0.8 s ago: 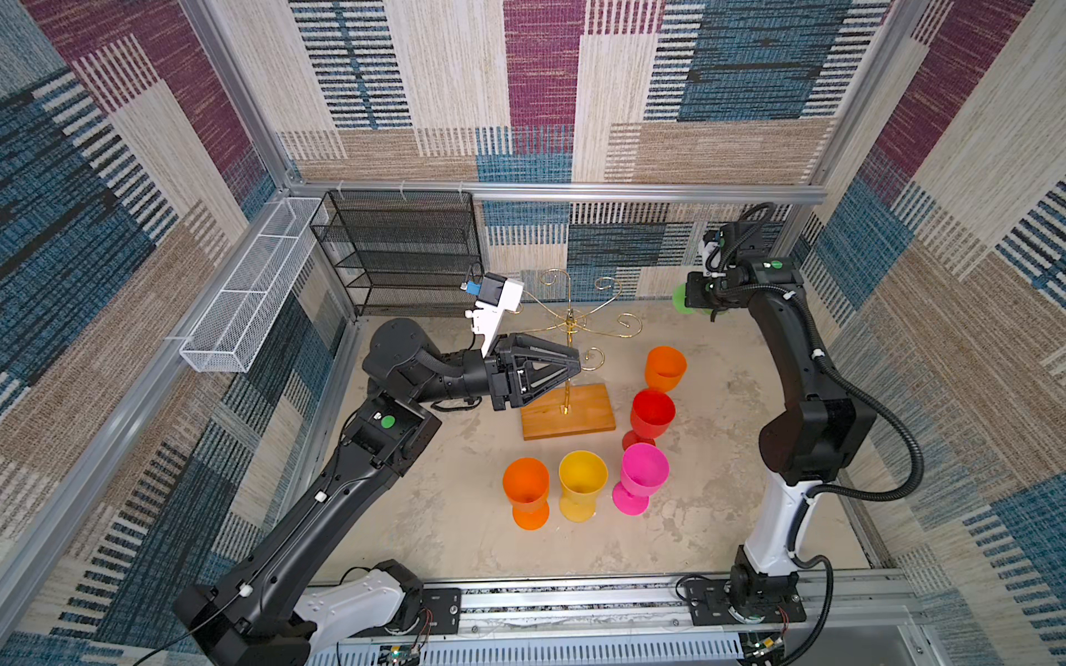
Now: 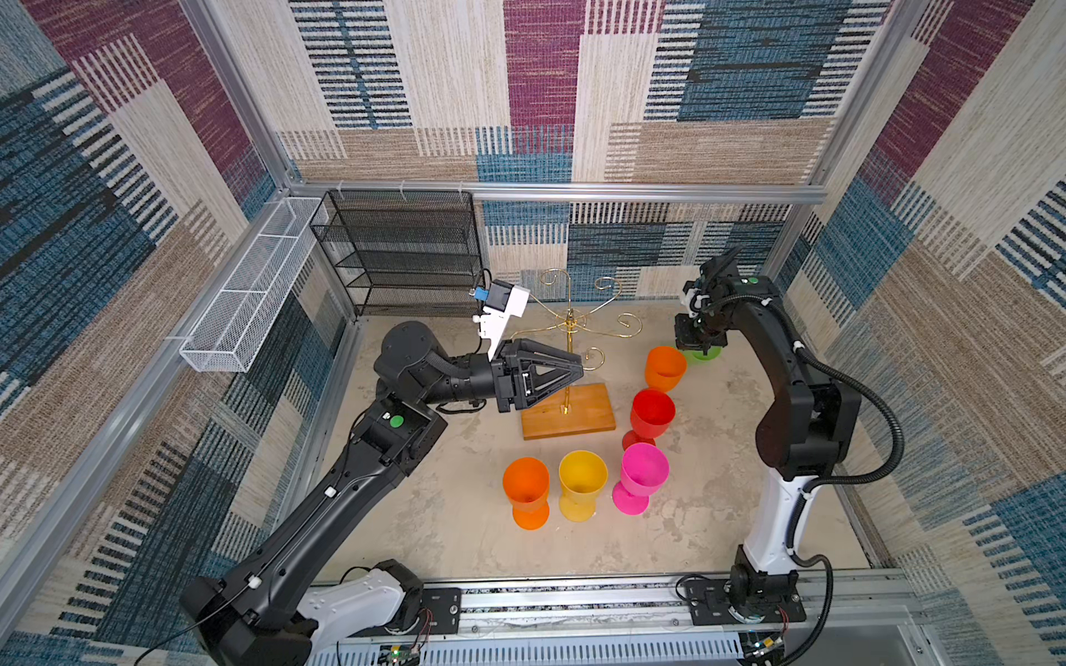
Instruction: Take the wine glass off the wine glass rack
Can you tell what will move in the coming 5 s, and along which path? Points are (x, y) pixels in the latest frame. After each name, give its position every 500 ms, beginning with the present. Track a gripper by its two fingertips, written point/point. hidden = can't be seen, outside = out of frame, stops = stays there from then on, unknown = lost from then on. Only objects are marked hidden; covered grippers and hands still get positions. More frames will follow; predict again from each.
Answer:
green wine glass: (701, 343) (699, 344) (696, 341) (693, 340) (683, 338) stops
robot's left gripper: (580, 361)/(581, 371) (583, 365)/(584, 374) (583, 366)/(584, 375) (584, 366)/(585, 374) (585, 365)/(587, 373) (585, 366)/(586, 374) (537, 345)/(550, 358) (436, 363)/(464, 366) (413, 397)/(437, 398) (401, 404)/(425, 401) (394, 403)/(434, 399)
robot's right gripper: (680, 346)/(681, 346) (674, 350)/(676, 350) (672, 345)/(674, 345) (669, 345)/(675, 345) (665, 338)/(675, 338) (661, 326)/(672, 327) (686, 310)/(702, 309) (726, 351)/(758, 355) (717, 370)/(746, 377) (719, 390)/(747, 397) (704, 383)/(730, 387)

